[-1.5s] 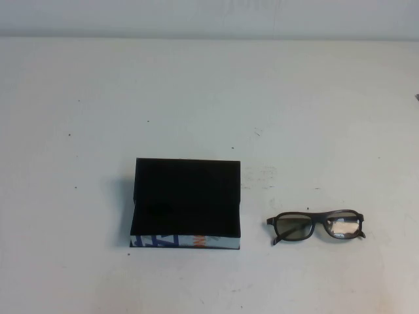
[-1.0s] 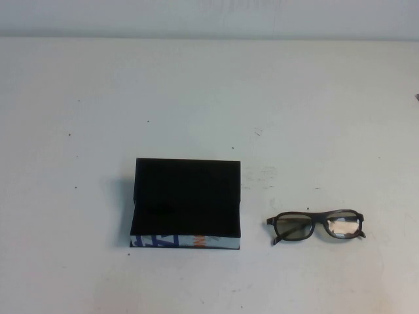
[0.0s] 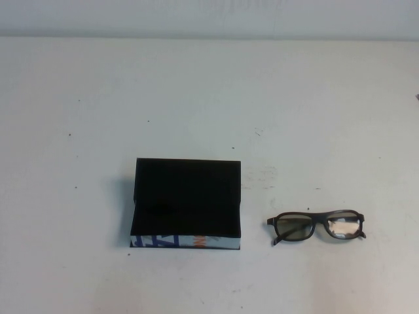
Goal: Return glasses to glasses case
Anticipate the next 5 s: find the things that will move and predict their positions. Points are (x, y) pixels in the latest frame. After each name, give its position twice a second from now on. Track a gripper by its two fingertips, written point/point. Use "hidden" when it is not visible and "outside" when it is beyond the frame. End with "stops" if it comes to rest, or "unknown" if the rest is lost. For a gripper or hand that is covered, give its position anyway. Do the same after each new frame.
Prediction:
robot's right gripper: outside outside (376, 263)/(376, 263) (340, 244)/(339, 240) (326, 239)/(322, 220) (325, 236)/(320, 213) (324, 235)/(318, 212) (323, 239)/(318, 217) (317, 229)/(312, 207) (322, 235)/(316, 215) (322, 235)/(317, 215)

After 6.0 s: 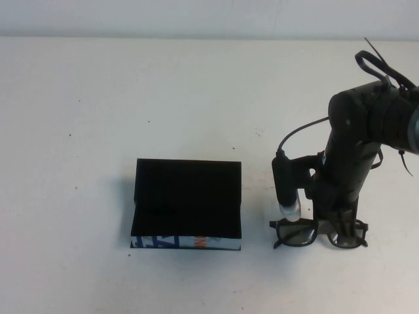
black-framed glasses: (319, 233) (327, 233) (321, 221) (254, 208) (204, 209) (193, 215) (191, 217) (190, 222) stops
robot's right gripper: (322, 234)/(320, 226) (328, 237)/(328, 236) (328, 218)/(328, 217) (254, 209)/(254, 208) (199, 204)/(199, 203) (195, 214)/(195, 213) (192, 214)/(192, 213) (192, 226)/(192, 225) (186, 223)/(186, 222) (185, 226)/(185, 225) (188, 231)/(187, 216)

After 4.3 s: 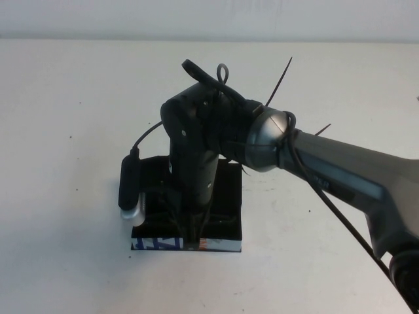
robot's left gripper: outside outside outside outside outside outside outside (18, 245)/(18, 245) (141, 255)/(141, 255) (174, 255)/(174, 255) (174, 263)/(174, 263)
robot's right gripper: (185, 225)/(185, 224) (187, 225)/(187, 222) (191, 229)/(191, 209) (198, 191)/(201, 172) (242, 161)/(242, 161) (239, 159)/(239, 159) (230, 167)/(230, 167) (222, 162)/(222, 162) (224, 139)/(224, 139) (205, 138)/(205, 138) (197, 140)/(197, 140)

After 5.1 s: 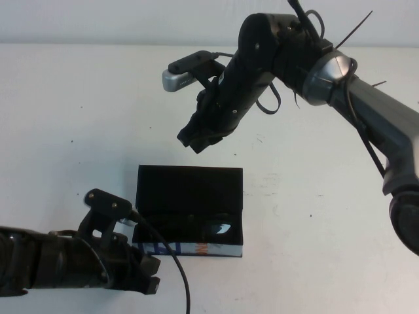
black glasses case with patterned front: (189, 211) (189, 211) (188, 213) (188, 216) (188, 216) (188, 216) (186, 218) (185, 224) (184, 229) stops
robot's left gripper: (174, 264)/(174, 264) (174, 263)/(174, 263) (174, 263)/(174, 263) (173, 263)/(173, 263) (173, 263)/(173, 263) (173, 263)/(173, 263) (173, 263)/(173, 263) (172, 263)/(172, 263) (157, 272)/(157, 272) (155, 254)/(155, 254) (91, 199)/(91, 200)
robot's right gripper: (196, 142)/(196, 142) (192, 149)/(192, 149) (190, 163)/(190, 163) (184, 152)/(184, 152) (189, 163)/(189, 163) (182, 164)/(182, 164) (174, 164)/(174, 164) (174, 199)/(174, 199) (188, 228)/(188, 228) (195, 233)/(195, 233) (201, 184)/(201, 184)

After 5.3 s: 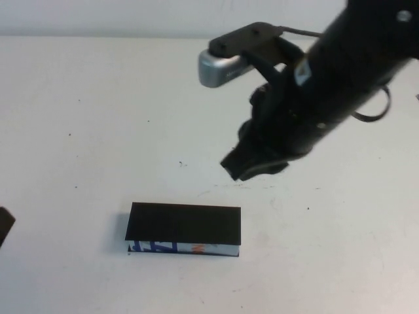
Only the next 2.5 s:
robot's left gripper: (10, 218)/(10, 218) outside (8, 255)/(8, 255) (6, 287)/(6, 287) outside outside
robot's right gripper: (239, 168)/(239, 168) (371, 260)/(371, 260) (392, 294)/(392, 294) outside outside outside

